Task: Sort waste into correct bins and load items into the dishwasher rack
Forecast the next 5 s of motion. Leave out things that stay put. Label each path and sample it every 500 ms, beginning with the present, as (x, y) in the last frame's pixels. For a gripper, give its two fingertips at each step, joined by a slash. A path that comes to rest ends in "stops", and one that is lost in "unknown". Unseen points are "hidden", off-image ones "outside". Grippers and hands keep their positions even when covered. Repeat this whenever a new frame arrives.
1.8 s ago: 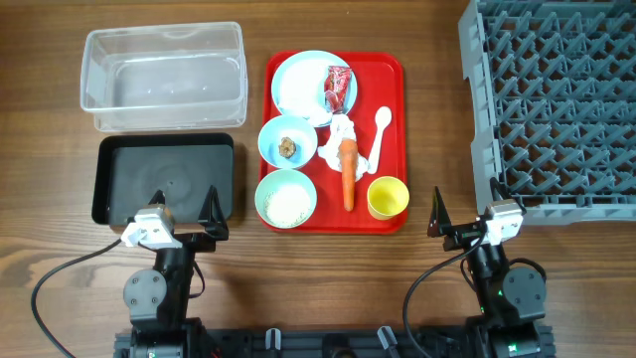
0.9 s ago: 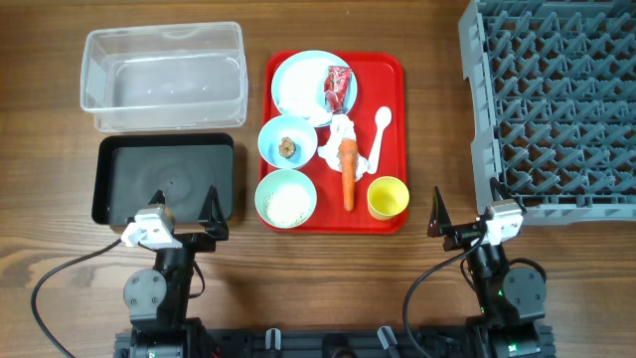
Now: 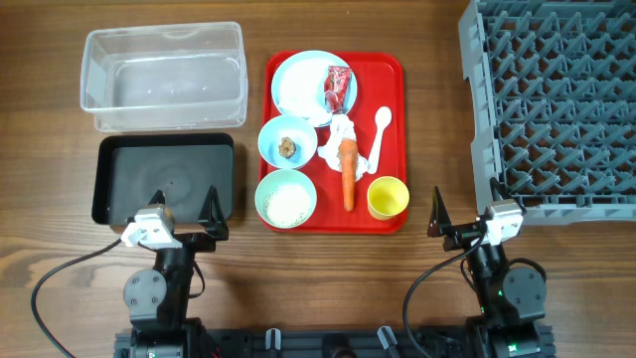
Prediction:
robot's left gripper: (162, 192)/(211, 187) (162, 192)/(211, 187) (157, 184)/(208, 182) (159, 175)/(211, 174) (173, 117)/(227, 113) (261, 109)/(312, 118) (289, 121)/(335, 131) (300, 131)/(335, 140) (315, 143)/(329, 148) (325, 147)/(325, 147) (322, 143)/(322, 143)
robot's right gripper: (435, 188)/(489, 179) (432, 190)/(485, 179) (434, 185)/(485, 174) (446, 166)/(506, 151) (419, 101)/(476, 80) (405, 91)/(456, 74) (409, 96)/(455, 85) (418, 94)/(462, 87) (420, 94)/(464, 86) stops

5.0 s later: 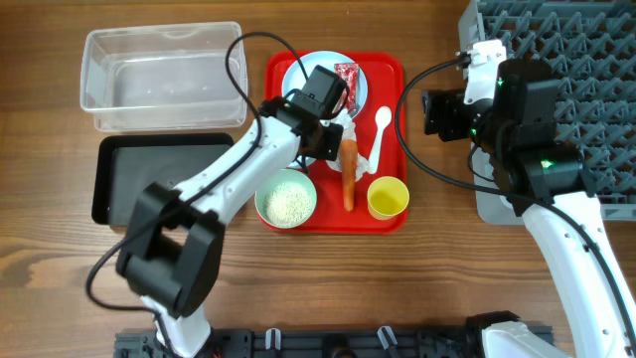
light blue bowl: (291, 142) (246, 145) (216, 152) (206, 158) (196, 163) (187, 169) (187, 167) (207, 151) (278, 122) (280, 129) (276, 134)
brown food scrap: hidden (242, 152) (210, 157) hidden hidden hidden (186, 207) (187, 208) hidden (191, 205) hidden
robot's left gripper: (322, 143)/(322, 143) (269, 133)/(269, 133) (229, 130)/(229, 130) (199, 151)/(199, 151) (177, 160)/(177, 160) (175, 156)/(174, 156) (171, 152)/(171, 152) (197, 141)/(197, 141) (289, 112)/(289, 112) (310, 136)/(310, 136) (305, 138)/(305, 138)

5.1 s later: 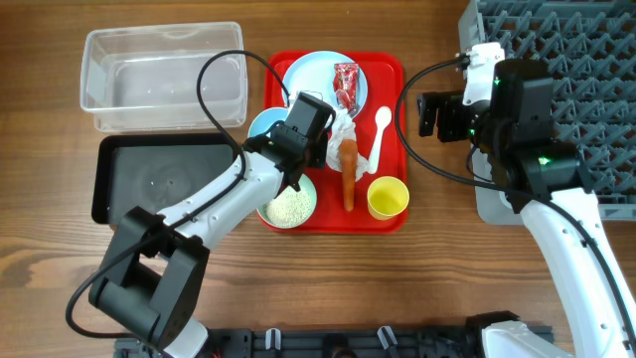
light blue bowl: (276, 134) (280, 135) (284, 136) (287, 139) stops
green bowl: (285, 198) (285, 198) (285, 198) (285, 198) (285, 198) (283, 199) (265, 190) (226, 168) (206, 167) (207, 165) (195, 161)
white rice: (288, 205) (288, 205) (288, 205) (288, 205) (288, 205) (284, 207) (267, 199) (229, 176) (201, 177) (201, 177) (193, 185)
robot's left gripper: (306, 138)/(306, 138) (293, 138)/(321, 143) (301, 157)/(328, 165) (309, 197)/(328, 204) (311, 210)/(320, 212) (312, 208)/(312, 208) (307, 184)/(307, 184) (252, 157)/(252, 157) (222, 153)/(222, 153) (215, 150)/(215, 150) (205, 147)/(205, 147)

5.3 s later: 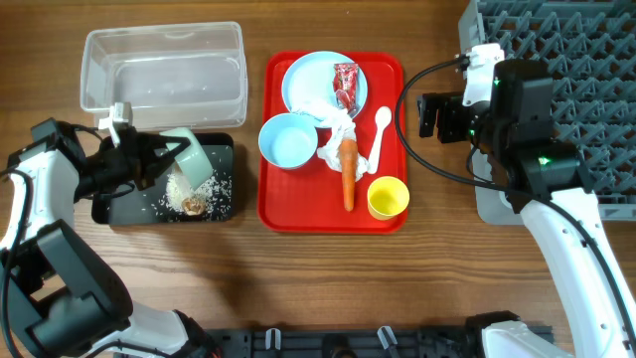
green bowl: (188, 158) (189, 149) (191, 142) (191, 144) (194, 148) (227, 154) (294, 163) (291, 186) (290, 193) stops
robot's left gripper: (189, 143)/(189, 142) (186, 134)/(186, 134) (183, 127)/(183, 127) (183, 127)/(183, 127) (188, 138)/(188, 137) (228, 135)/(228, 135) (318, 169)/(318, 169) (326, 197)/(326, 197) (307, 200)/(326, 207) (314, 164)/(348, 177) (321, 150)/(359, 167)
robot's right gripper: (418, 99)/(471, 92) (418, 99)/(471, 92) (416, 101)/(468, 94) (416, 101)/(468, 94) (416, 101)/(468, 95) (416, 100)/(468, 94) (416, 101)/(468, 95) (416, 101)/(468, 95) (416, 101)/(468, 95) (416, 101)/(468, 94) (441, 89)/(492, 97)

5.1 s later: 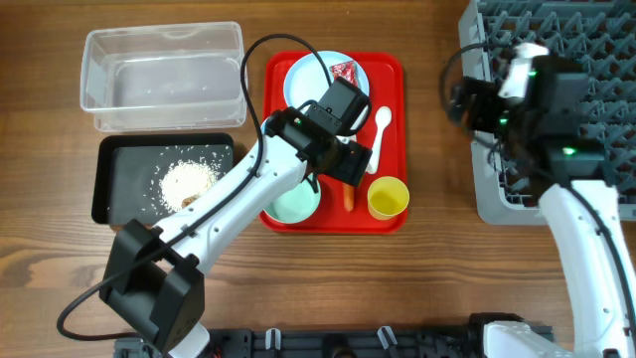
red wrapper: (346, 86) (347, 85) (347, 85) (348, 85) (348, 85) hidden hidden hidden (221, 74) (230, 87) (227, 77)
robot's left gripper: (322, 151)/(360, 168) (332, 146)/(367, 163) (303, 65)/(346, 77) (318, 79)/(355, 95) (328, 90)/(355, 102) (341, 95)/(341, 95) (341, 78)/(341, 78) (269, 58)/(269, 58) (193, 73)/(228, 63) (235, 67)/(274, 64) (303, 83)/(338, 93)

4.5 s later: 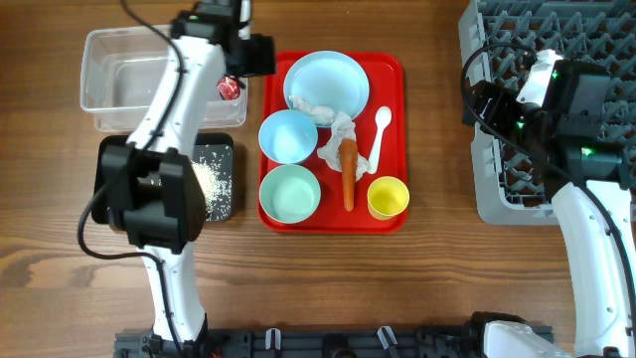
small crumpled white tissue: (312, 109) (312, 109) (312, 109) (312, 109) hidden hidden (219, 82) stops
robot's left gripper: (235, 67)/(274, 64) (303, 83)/(338, 93) (309, 95)/(333, 102) (320, 106)/(321, 106) (305, 74)/(305, 74) (212, 43)/(215, 43) (196, 48)/(241, 51) (318, 102)/(347, 116) (336, 122)/(362, 138) (338, 131)/(358, 142) (349, 134)/(349, 134)

